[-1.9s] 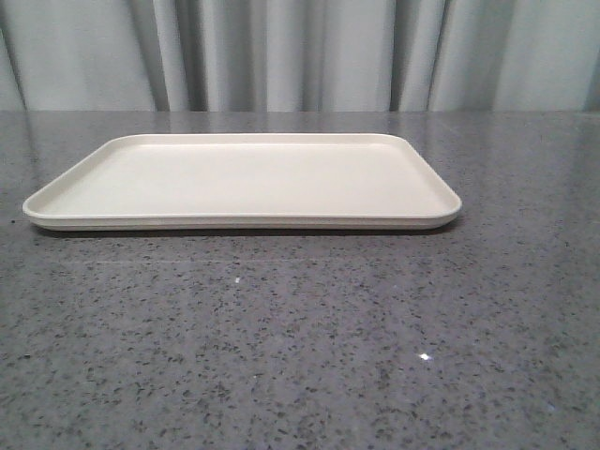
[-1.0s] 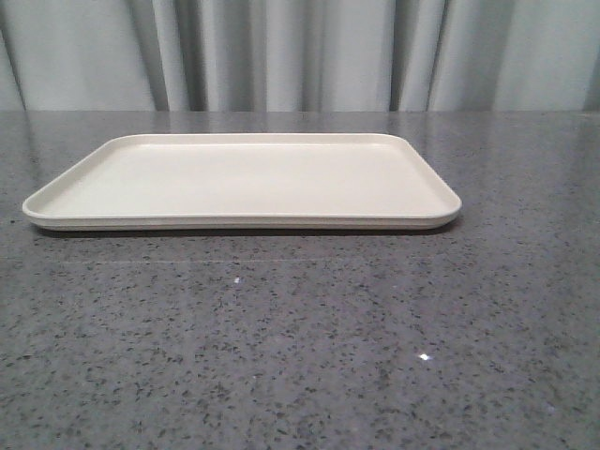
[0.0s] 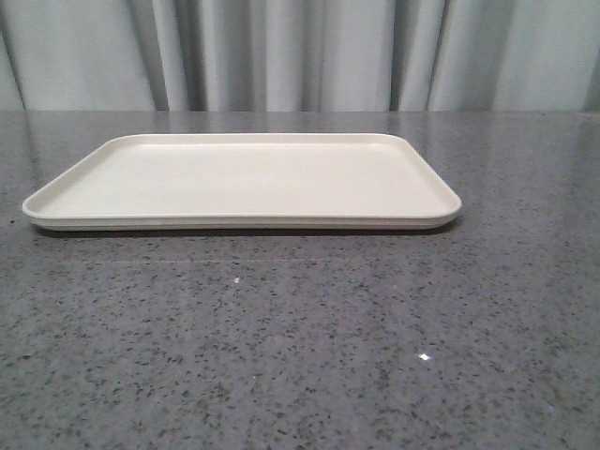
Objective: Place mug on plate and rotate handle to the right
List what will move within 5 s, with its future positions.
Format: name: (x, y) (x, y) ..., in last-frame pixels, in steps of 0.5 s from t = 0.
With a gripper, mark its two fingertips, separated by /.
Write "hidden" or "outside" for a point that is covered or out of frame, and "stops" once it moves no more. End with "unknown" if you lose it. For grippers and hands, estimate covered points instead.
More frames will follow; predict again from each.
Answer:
white smiley mug with black handle: hidden hidden hidden (40, 16) (203, 46) (238, 112) (247, 119) (249, 122) (252, 128) (257, 133) (260, 135)
left gripper: outside outside outside outside outside (203, 65)/(188, 65) (212, 72)/(197, 72) (215, 75)/(200, 75) (218, 86)/(202, 85) (229, 62)/(206, 61) outside

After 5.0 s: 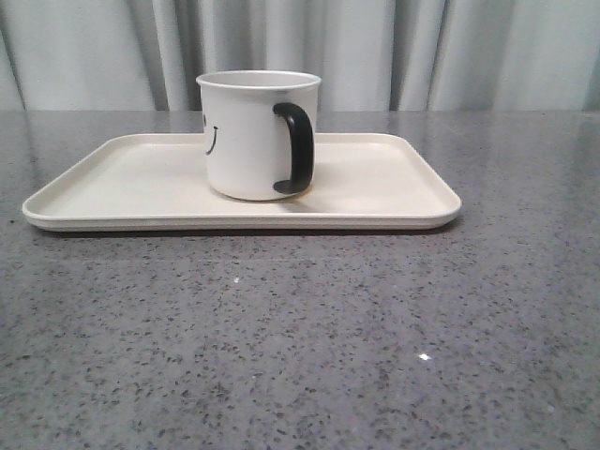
white smiley mug with black handle: (260, 135) (260, 135) (260, 135) (260, 135) (260, 135) (260, 135) (260, 135) (260, 135) (262, 134) (267, 108) (264, 14)
right gripper: outside outside outside outside outside outside (285, 42)/(326, 44) (283, 86)/(323, 87) (286, 106)/(321, 107) (297, 107)/(310, 106) outside

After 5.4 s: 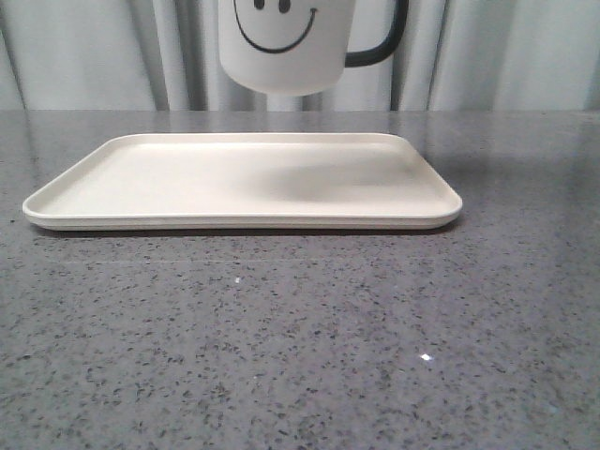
white smiley mug with black handle: (294, 26) (280, 75) (259, 116) (252, 128) (249, 132) (248, 136) (248, 140) (248, 140) (248, 140) (244, 144) (243, 144)
right gripper: outside (268, 51)/(279, 49) (252, 84)/(264, 82) (245, 95)/(258, 93) (243, 100)/(255, 98) (242, 104)/(254, 102) (243, 108)/(255, 106) (243, 108)/(255, 106) (242, 108)/(257, 105) (233, 64)/(247, 61) outside

